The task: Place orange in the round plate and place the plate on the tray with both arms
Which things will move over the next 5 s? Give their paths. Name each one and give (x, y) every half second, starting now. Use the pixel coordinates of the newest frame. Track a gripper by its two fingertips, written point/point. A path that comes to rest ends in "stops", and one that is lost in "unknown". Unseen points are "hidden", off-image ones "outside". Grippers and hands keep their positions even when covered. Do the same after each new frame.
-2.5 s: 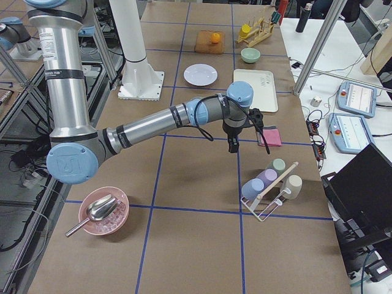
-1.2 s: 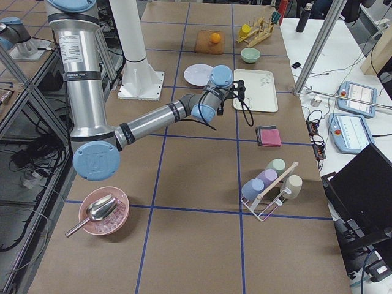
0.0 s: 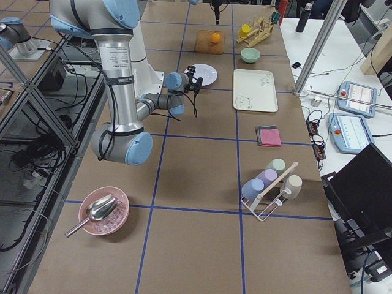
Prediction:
orange: (216, 38) (216, 38) (216, 38) (216, 38) (216, 38) (214, 41) (209, 49) (204, 57) (200, 65) (201, 68) (202, 70)
right gripper: (217, 24)/(217, 22) (217, 30)/(217, 27) (217, 36)/(217, 33) (217, 40)/(217, 36) (217, 42)/(217, 38) (216, 45)/(216, 41) (212, 52)/(212, 48) (208, 60)/(208, 56) (203, 67)/(203, 64) (205, 64)/(205, 61) (210, 59)/(210, 55)

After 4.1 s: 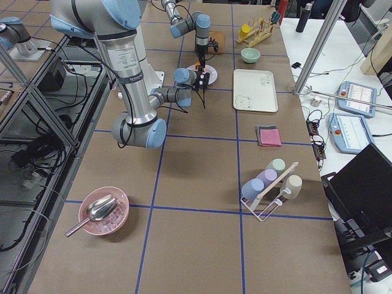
orange: (200, 67) (201, 69) (202, 70) (204, 67) (206, 60) (209, 54) (229, 64) (249, 74) (255, 80) (255, 83) (254, 84)
white round plate: (200, 75) (201, 74) (201, 74) (203, 70) (205, 63) (208, 57) (228, 67) (248, 77) (254, 83) (253, 87) (252, 87)
left gripper: (195, 82)/(197, 78) (195, 81)/(196, 78) (195, 81)/(196, 77) (197, 75)/(198, 72) (199, 68)/(200, 65) (202, 61)/(203, 58) (220, 70)/(221, 67) (238, 78)/(239, 76) (244, 83)/(245, 80) (242, 86)/(244, 83) (236, 88)/(239, 87)
right gripper: (202, 69)/(202, 65) (206, 63)/(206, 60) (210, 58)/(210, 54) (216, 49)/(216, 45) (221, 37)/(221, 33) (227, 25)/(227, 22) (227, 22)/(227, 19) (228, 19)/(228, 16) (228, 17)/(228, 15) stops

